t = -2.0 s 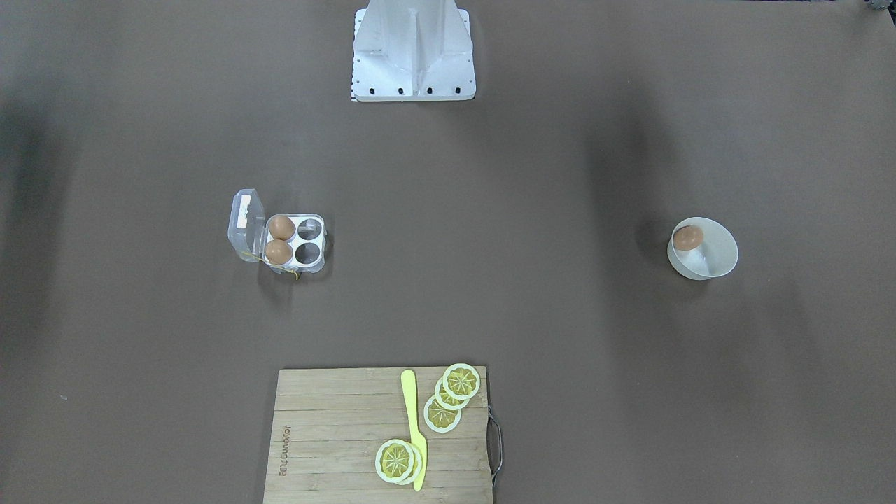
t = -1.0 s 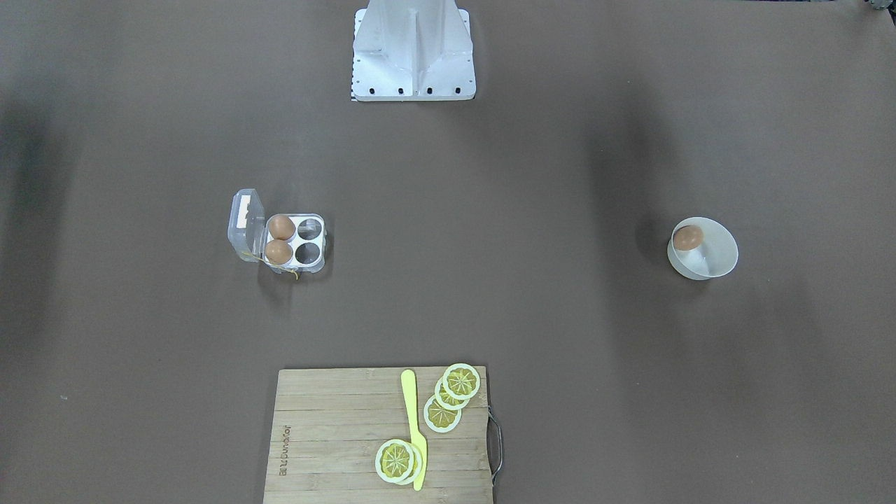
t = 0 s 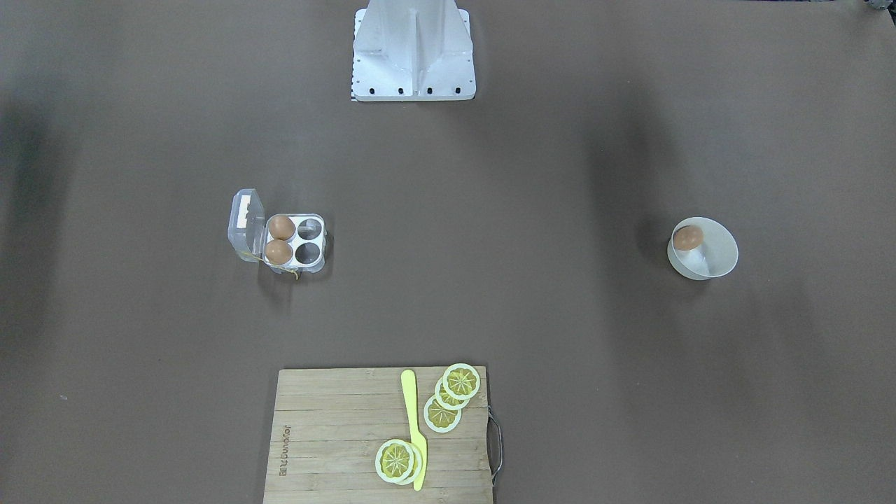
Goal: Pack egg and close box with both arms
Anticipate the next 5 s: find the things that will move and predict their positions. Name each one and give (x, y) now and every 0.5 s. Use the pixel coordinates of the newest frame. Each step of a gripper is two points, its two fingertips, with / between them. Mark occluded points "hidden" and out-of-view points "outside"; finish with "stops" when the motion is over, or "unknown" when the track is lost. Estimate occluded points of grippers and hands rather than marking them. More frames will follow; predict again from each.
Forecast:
robot's left gripper: outside outside outside (885, 224)/(824, 218) (789, 236)/(739, 234) (762, 235)/(717, 242) (752, 245)/(712, 257) (727, 246)/(695, 257) (717, 244)/(687, 254) (710, 241)/(678, 251) (712, 236)/(681, 247)

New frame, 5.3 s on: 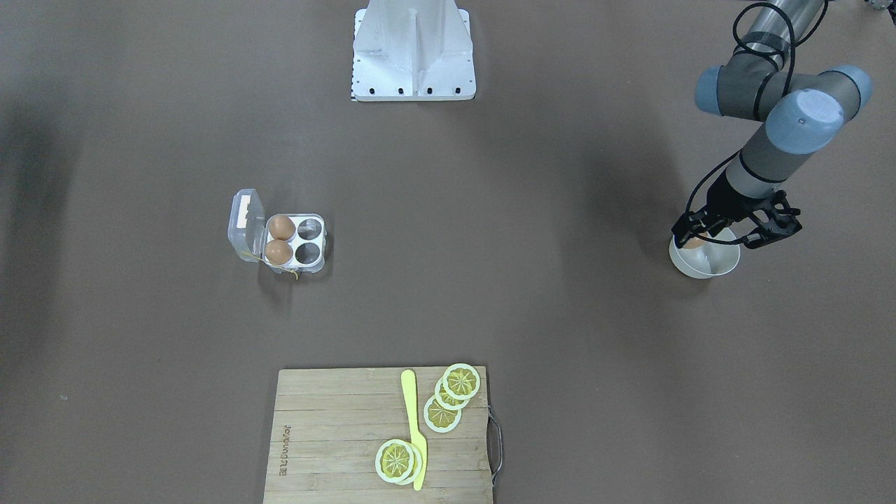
brown egg: (692, 238) (689, 237) (687, 236) (686, 235) (686, 233) (688, 229) (700, 222) (704, 216) (577, 219) (423, 217) (335, 217)
robot's left gripper: (708, 235)/(677, 245) (704, 234)/(673, 244) (702, 233)/(671, 243) (699, 234)/(671, 242) (699, 234)/(672, 241) (700, 231)/(673, 239) (720, 229)/(693, 237) (714, 221)/(689, 228) (580, 226)/(555, 233) (430, 223)/(403, 227) (347, 223)/(318, 225)

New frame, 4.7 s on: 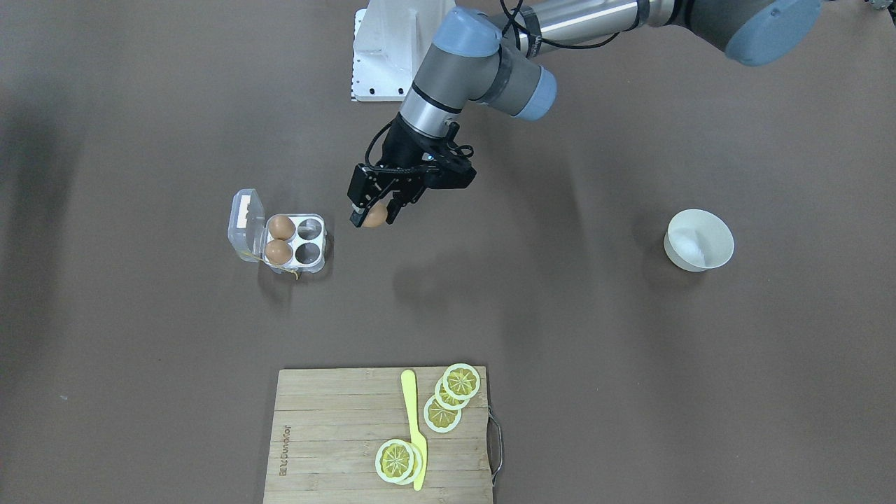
brown egg: (372, 216) (327, 219) (318, 222) (309, 226) (308, 234) (307, 243) (307, 252) stops
robot's left gripper: (384, 222)/(355, 224) (328, 229)/(298, 230) (317, 237)/(286, 239) (319, 234)/(289, 236) (317, 227)/(286, 229) (322, 227)/(281, 227) (355, 239)/(312, 238) (455, 205)/(409, 208) (526, 165)/(473, 169) (545, 168)/(492, 175) (549, 171)/(497, 178)
robot's right gripper: outside outside outside outside outside outside outside (10, 202)/outside (105, 219)/(83, 224) (180, 230)/(180, 230) (242, 225)/(242, 225)

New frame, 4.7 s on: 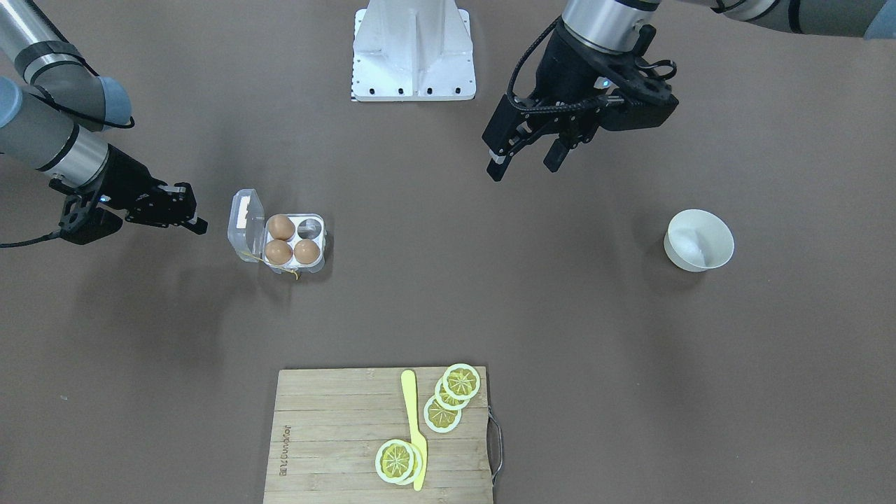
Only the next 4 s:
robot's left gripper: (547, 169)/(495, 176) (552, 172)/(500, 180) (575, 181)/(524, 189) (686, 208)/(631, 215) (868, 213)/(802, 218) outside outside stops
robot's right gripper: (201, 233)/(201, 233) (295, 212)/(295, 212) (338, 190)/(334, 192) (262, 212)/(219, 222) (66, 257)/outside outside outside outside outside

